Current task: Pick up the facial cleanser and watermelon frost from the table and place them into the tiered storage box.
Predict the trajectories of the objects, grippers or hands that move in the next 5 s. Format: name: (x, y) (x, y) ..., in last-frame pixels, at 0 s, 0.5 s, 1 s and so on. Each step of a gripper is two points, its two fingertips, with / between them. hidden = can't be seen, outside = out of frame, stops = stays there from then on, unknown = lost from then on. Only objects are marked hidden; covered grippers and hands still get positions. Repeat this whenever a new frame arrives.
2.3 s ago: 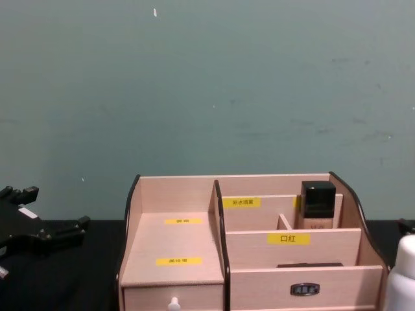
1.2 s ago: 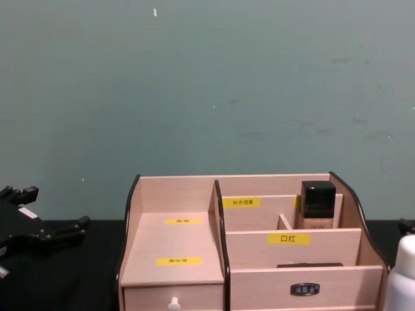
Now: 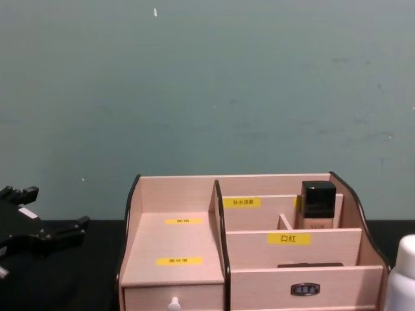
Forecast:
white spray bottle: (409, 310) (409, 310) (409, 310) (409, 310) (409, 310) (409, 310) (410, 310) (412, 310) (414, 310) (400, 297) (346, 205)
robot's right gripper: outside outside outside outside outside (395, 309)/outside (380, 298)/outside (383, 296)/outside (389, 293)/outside (377, 272)/(404, 259) (319, 183)/(345, 173)

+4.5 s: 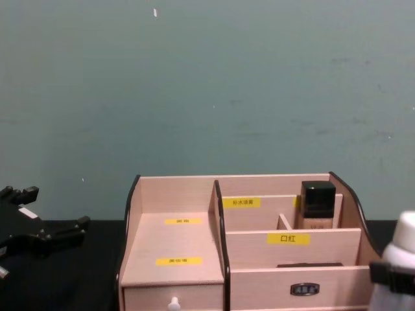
white spray bottle: (400, 297) (346, 205) (309, 173) (277, 149) (266, 156) (266, 164) (262, 183) (260, 200) (260, 203) (258, 206) (255, 208)
robot's right gripper: (377, 272)/(404, 259) (319, 183)/(345, 173) (268, 129)/(294, 122) (256, 132)/(281, 125) (245, 141)/(270, 133) (247, 149)/(271, 141) (243, 169)/(267, 160) (241, 186)/(264, 177) (240, 190)/(265, 180) (235, 184)/(275, 169) (257, 155)/(301, 146)

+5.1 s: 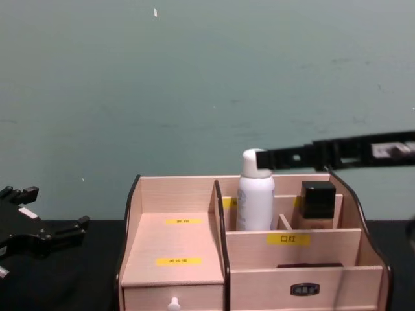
robot's right gripper: (263, 163)/(309, 154) (297, 262)/(352, 240) outside outside outside outside outside outside outside outside outside

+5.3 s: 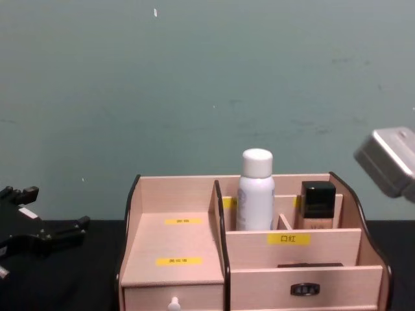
clear jar with blue lid: hidden (281, 310) (219, 245) (192, 216) (188, 210) (185, 213) (184, 219) (183, 225) stops
robot's right gripper: outside (257, 306)/(300, 282) (195, 235)/(239, 212) (167, 204)/(209, 186) (166, 199)/(205, 182) (164, 202)/(202, 186) (162, 211)/(200, 194) (157, 213)/(206, 193) (158, 176)/(213, 154) (255, 109)/(315, 88) (359, 137)/outside

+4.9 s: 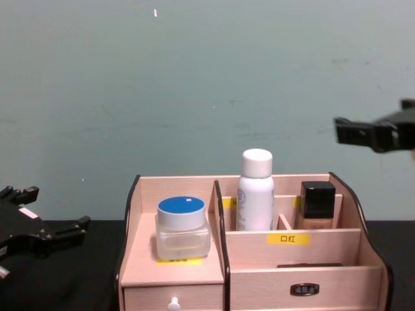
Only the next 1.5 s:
robot's right gripper: (344, 128)/(407, 109) (384, 174)/outside (382, 171)/outside (382, 170)/outside

